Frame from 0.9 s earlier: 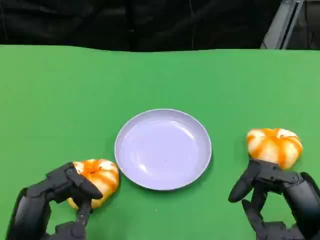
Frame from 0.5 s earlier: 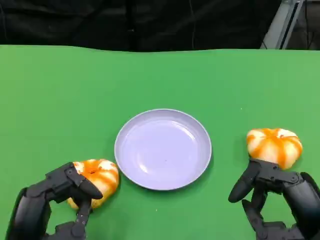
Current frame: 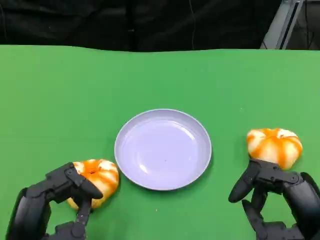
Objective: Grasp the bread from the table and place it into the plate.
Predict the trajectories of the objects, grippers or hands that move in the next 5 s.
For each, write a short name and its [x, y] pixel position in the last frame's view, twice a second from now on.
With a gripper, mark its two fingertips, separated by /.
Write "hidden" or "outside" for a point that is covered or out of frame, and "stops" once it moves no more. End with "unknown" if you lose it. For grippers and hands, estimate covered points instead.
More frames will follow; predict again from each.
orange-striped bread roll: [91, 184] [91, 184] [92, 184] [93, 184] [92, 180] [90, 174] [87, 167] [101, 148] [121, 137] [147, 130] [161, 136]
left gripper: [87, 198]/[102, 196] [108, 209]/[105, 156] [105, 209]/[105, 157] [102, 209]/[105, 159] [99, 204]/[103, 158] [97, 195]/[99, 156] [95, 185]/[95, 155] [106, 168]/[108, 137] [125, 157]/[129, 127] [149, 151]/[156, 121] [161, 158]/[168, 120]

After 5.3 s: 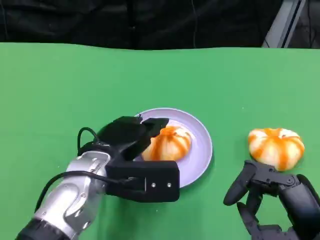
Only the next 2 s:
left gripper: [162, 167]/[169, 121] [134, 178]/[139, 112] [113, 184]/[122, 142] [91, 191]/[105, 173] [78, 195]/[94, 191]

